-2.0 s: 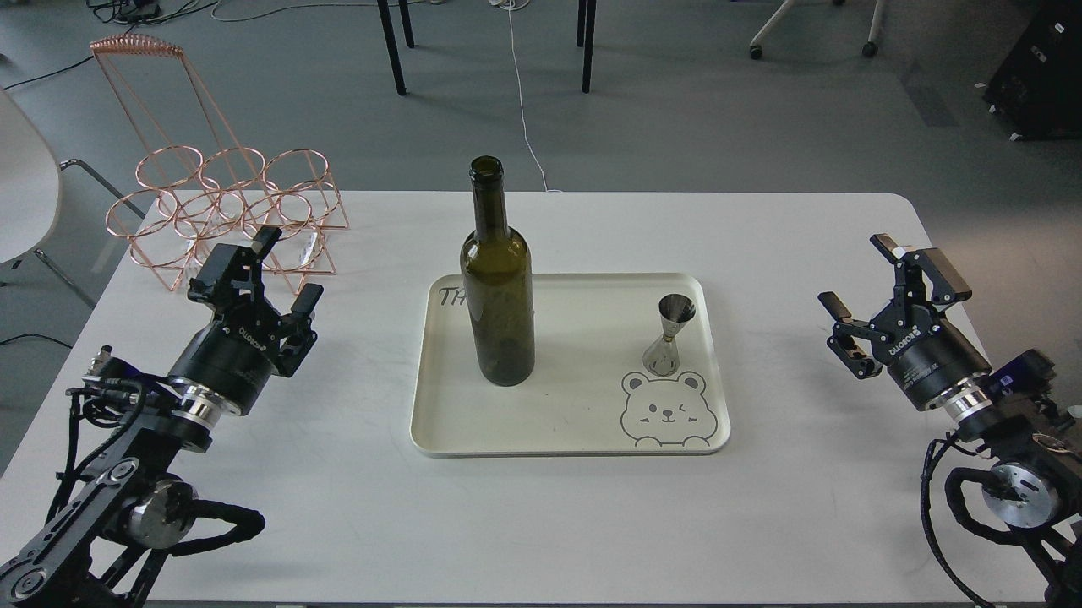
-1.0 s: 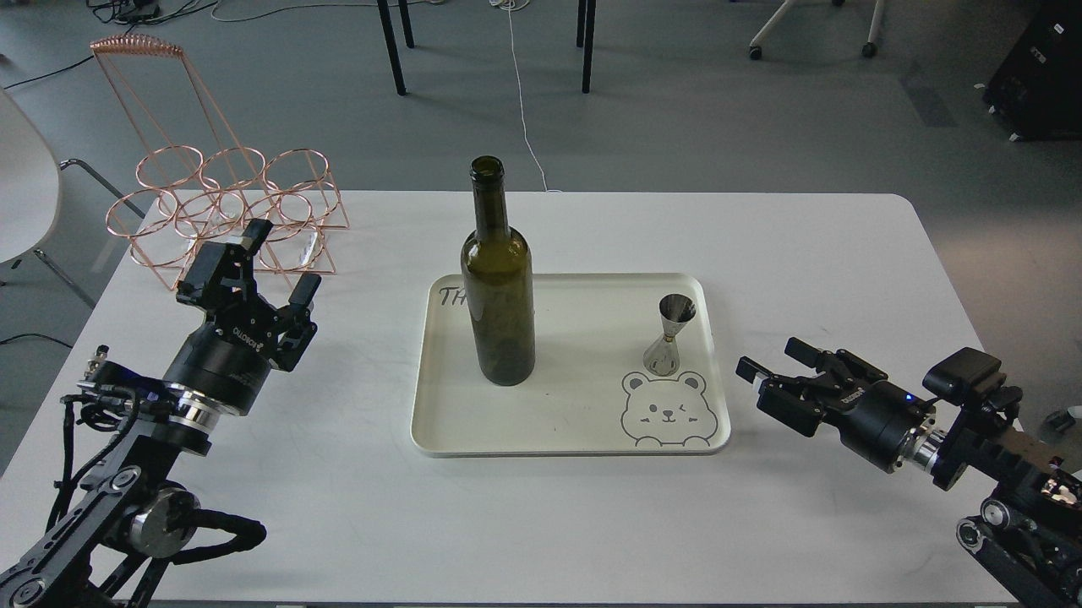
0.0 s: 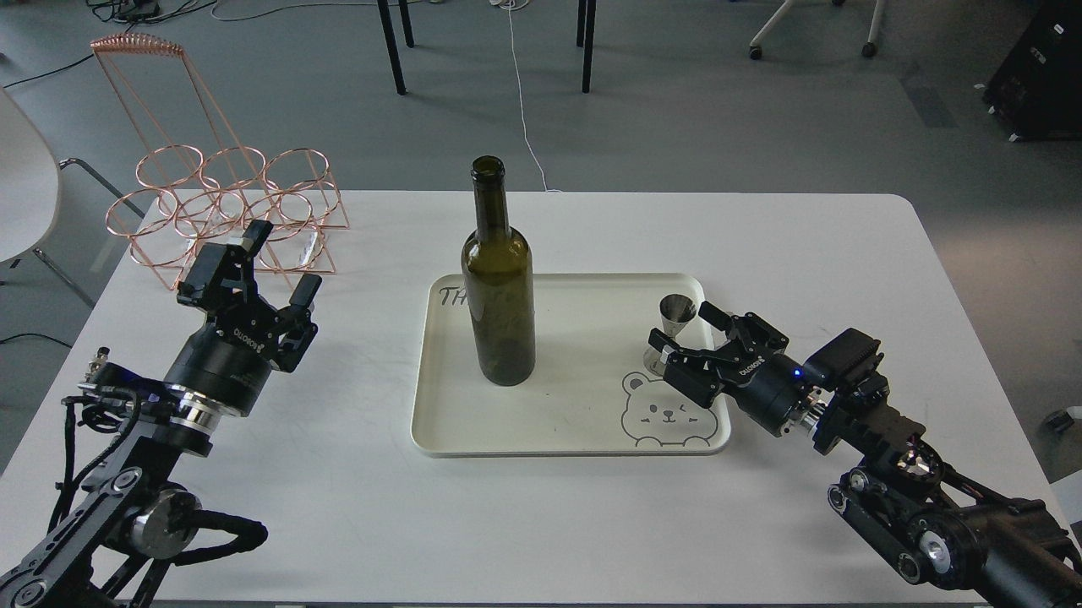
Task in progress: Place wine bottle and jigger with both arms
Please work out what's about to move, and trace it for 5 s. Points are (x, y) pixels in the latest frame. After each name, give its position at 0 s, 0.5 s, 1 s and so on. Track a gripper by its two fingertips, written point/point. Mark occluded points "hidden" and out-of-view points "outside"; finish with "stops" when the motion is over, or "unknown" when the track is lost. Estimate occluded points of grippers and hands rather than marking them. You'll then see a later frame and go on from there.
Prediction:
steel jigger: (670, 334) (670, 334) (677, 326) (737, 270) (807, 296) (862, 319) (852, 321) (852, 321) (852, 321) hidden hidden
robot's left gripper: (262, 222)/(313, 271) (261, 220)/(312, 269) (262, 219)/(313, 268) (265, 216)/(317, 265) (267, 210)/(320, 260) (267, 209)/(320, 259) (268, 210)/(321, 259) (269, 207)/(323, 257) (261, 180)/(307, 229) (428, 261)/(389, 227) (510, 236)/(467, 186)
robot's right gripper: (651, 334)/(694, 310) (641, 340)/(665, 324) (654, 326)/(661, 322) (741, 258)/(751, 253) (849, 297)/(862, 294) (843, 313)/(858, 309) (825, 322)/(878, 306) (856, 393)/(912, 370) (831, 246)/(831, 281) (816, 193)/(775, 246) (815, 200)/(774, 253)

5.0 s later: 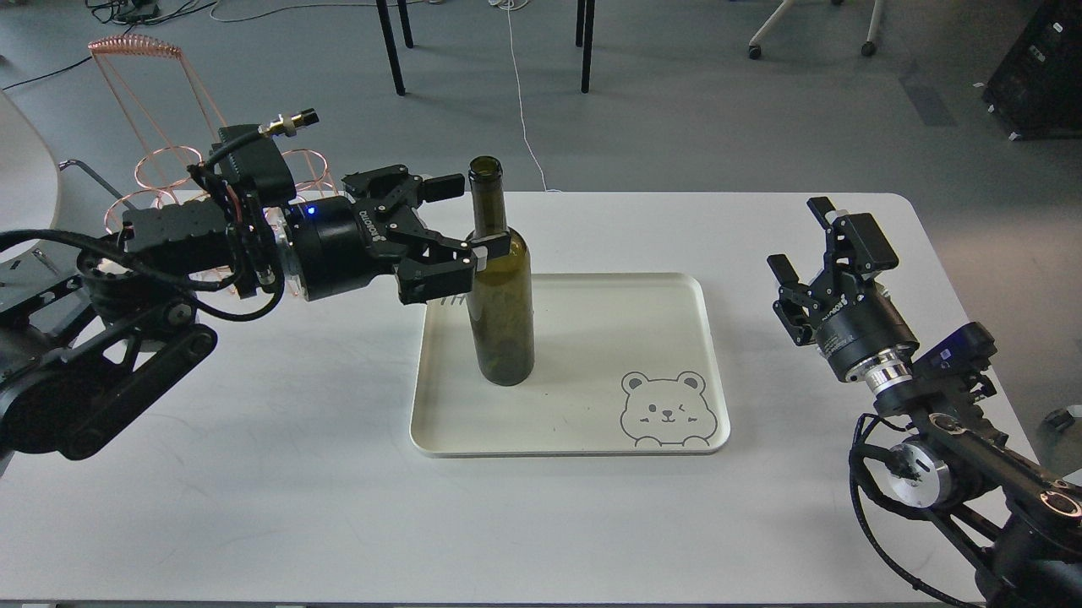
dark green wine bottle: (497, 284) (497, 284) (475, 206) (404, 126) (337, 122) (269, 117) (234, 123) (250, 151) (266, 178) (269, 189) (269, 190)
robot's left gripper: (510, 236)/(467, 185) (536, 213)/(517, 193) (531, 183)/(526, 178) outside outside outside outside (228, 26)/(215, 24) (258, 69)/(240, 67) (272, 90)/(221, 83) (255, 86)/(252, 86)

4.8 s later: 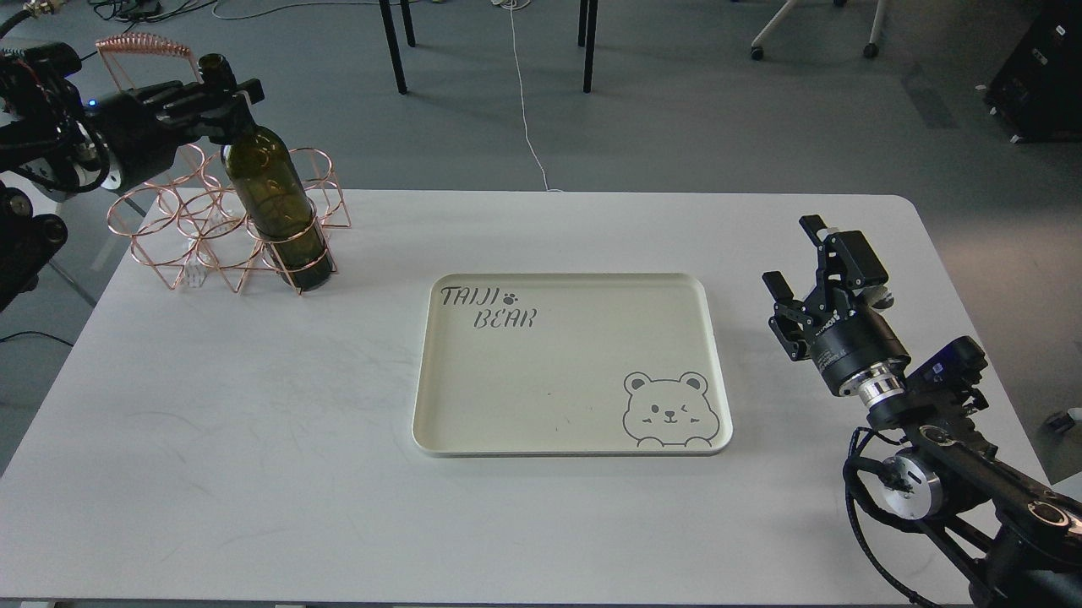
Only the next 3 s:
robot's left gripper: (264, 84)/(237, 80) (273, 92)/(221, 84) (250, 81)/(250, 81) (274, 98)/(212, 86) (267, 99)/(205, 88) (198, 133)/(139, 129) (262, 150)/(274, 201)
robot's right gripper: (807, 218)/(769, 270) (807, 218)/(770, 269) (806, 219)/(769, 270) (806, 218)/(769, 269) (806, 218)/(768, 270) (809, 216)/(771, 268) (795, 203)/(750, 254)

